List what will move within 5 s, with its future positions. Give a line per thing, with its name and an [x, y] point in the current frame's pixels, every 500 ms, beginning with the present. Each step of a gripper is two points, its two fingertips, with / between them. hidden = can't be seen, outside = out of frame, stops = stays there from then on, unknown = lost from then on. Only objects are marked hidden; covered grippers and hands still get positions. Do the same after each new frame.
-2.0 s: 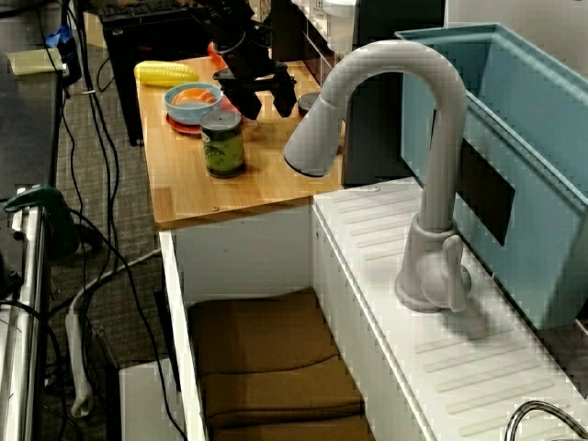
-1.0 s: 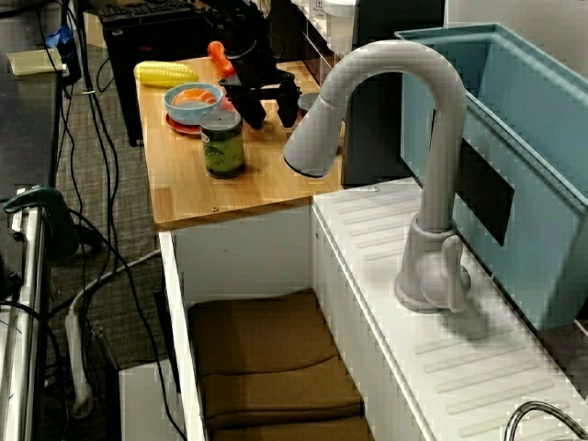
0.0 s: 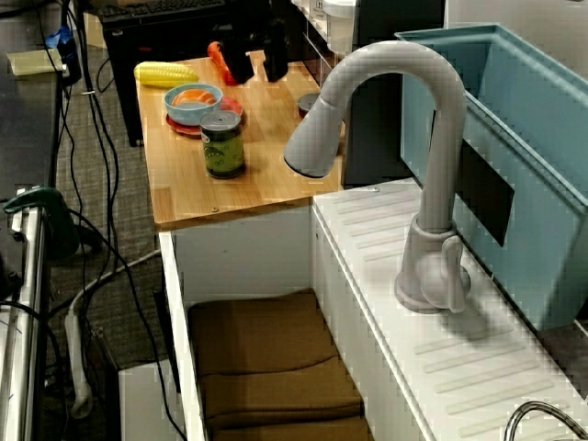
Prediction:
light blue bowl: [193, 104] [193, 104] [193, 104] [193, 104] [193, 104] [184, 111] stops
orange salmon sushi toy: [194, 98] [194, 98] [194, 98] [194, 98] [194, 98] [184, 105] stops
red plate: [205, 115] [205, 115] [205, 115] [205, 115] [205, 115] [196, 122] stops
black robot gripper: [244, 82]/[275, 80] [234, 77]/[257, 79] [224, 72]/[239, 78] [214, 67]/[221, 77] [204, 80]/[210, 92] [196, 93]/[200, 105] [195, 96]/[197, 108] [203, 94]/[206, 105] [205, 96]/[209, 107] [202, 104]/[206, 117] [217, 108]/[223, 121]

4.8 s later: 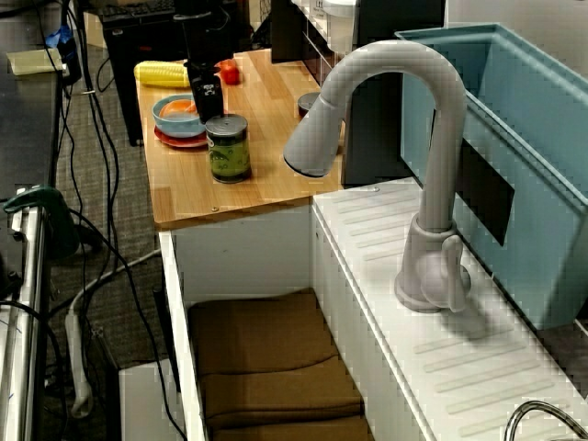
black robot gripper: [208, 109]/[213, 122] [230, 105]/[239, 117] [249, 94]/[265, 102] [264, 87]/[286, 91] [258, 91]/[279, 96] [263, 110]/[287, 116] [263, 117]/[289, 126] [256, 123]/[281, 131] [252, 129]/[277, 137] [248, 135]/[274, 144] [257, 151]/[282, 160]

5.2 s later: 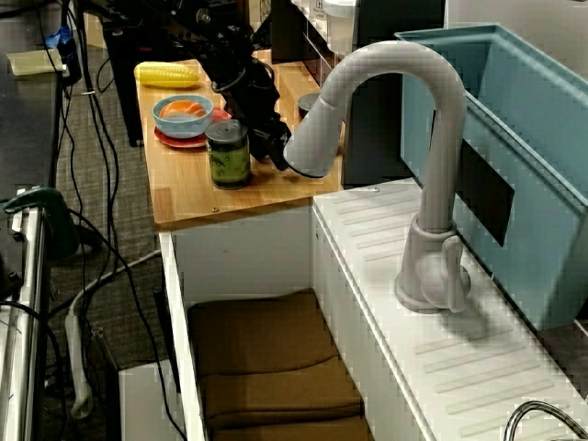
black robot gripper: [262, 159]/[287, 168] [267, 157]/[290, 168] [261, 158]/[282, 171] [254, 153]/[275, 165] [260, 137]/[283, 148] [261, 106]/[285, 113] [254, 88]/[277, 95] [238, 91]/[257, 98] [224, 95]/[238, 102] [216, 99]/[219, 110] [207, 104]/[200, 118]

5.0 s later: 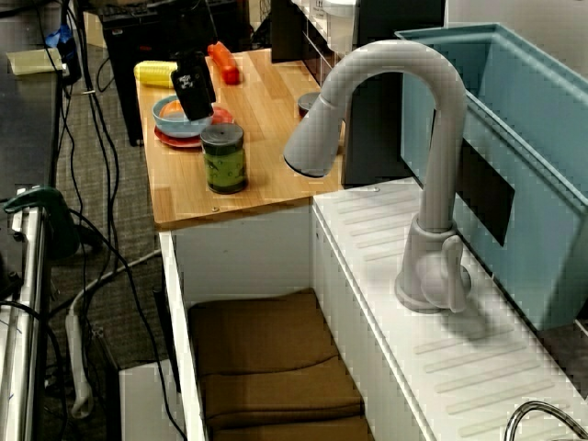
green can: [224, 159] [224, 159] [224, 159] [226, 158] [230, 160] [231, 160] [237, 160] [245, 160] [254, 159] stops
black robot gripper: [207, 104]/[200, 118] [207, 108]/[196, 125] [208, 112]/[193, 132] [213, 118]/[198, 138] [219, 131]/[207, 152] [218, 137]/[206, 158] [218, 144]/[209, 165] [219, 148]/[215, 169] [221, 143]/[221, 162] [222, 147]/[222, 165] [223, 151]/[224, 169]

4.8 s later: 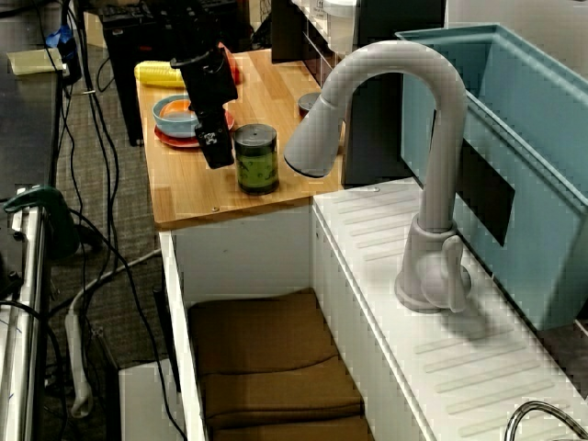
green can: [256, 159] [258, 158] [259, 158] [270, 154] [281, 153] [287, 153] stops
black robot gripper: [221, 148]/[221, 166] [226, 156]/[228, 174] [228, 159]/[231, 177] [241, 155]/[251, 170] [251, 160]/[265, 174] [256, 164]/[272, 178] [254, 164]/[270, 176] [244, 145]/[258, 157] [236, 129]/[250, 141] [229, 112]/[244, 124] [226, 102]/[241, 113]

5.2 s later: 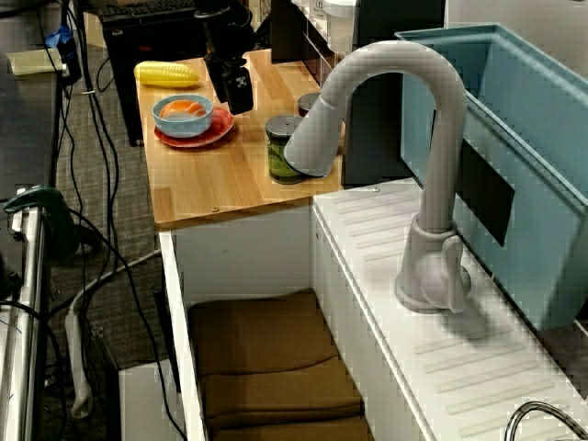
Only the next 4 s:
black robot gripper: [226, 101]/[242, 112] [221, 101]/[237, 111] [217, 98]/[232, 108] [215, 94]/[232, 104] [218, 91]/[234, 102] [217, 96]/[235, 106] [219, 98]/[237, 107] [219, 101]/[239, 110] [220, 96]/[240, 105]

